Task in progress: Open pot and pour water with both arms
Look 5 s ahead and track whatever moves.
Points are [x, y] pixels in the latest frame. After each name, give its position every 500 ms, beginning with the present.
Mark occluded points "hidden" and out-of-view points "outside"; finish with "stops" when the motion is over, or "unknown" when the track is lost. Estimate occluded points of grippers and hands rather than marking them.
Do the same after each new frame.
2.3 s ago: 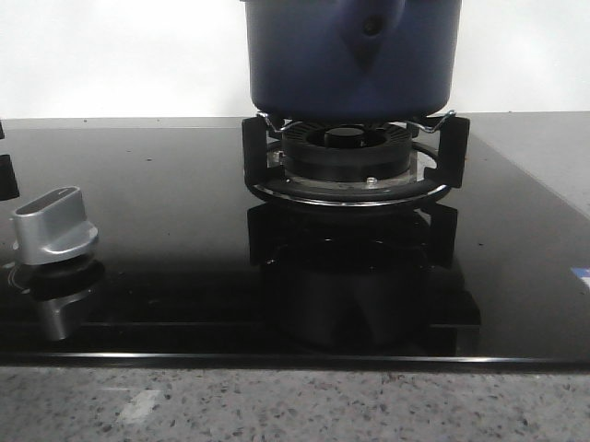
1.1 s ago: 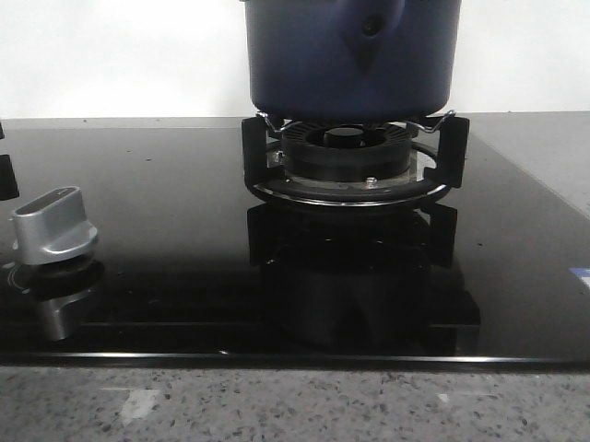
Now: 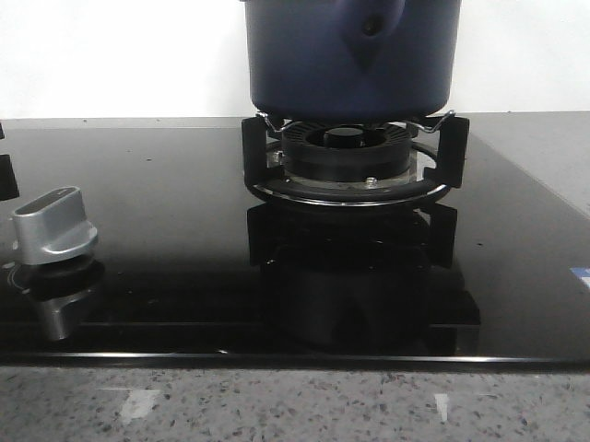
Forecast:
blue bowl: hidden hidden hidden hidden hidden hidden hidden hidden hidden [577, 114] [579, 146]

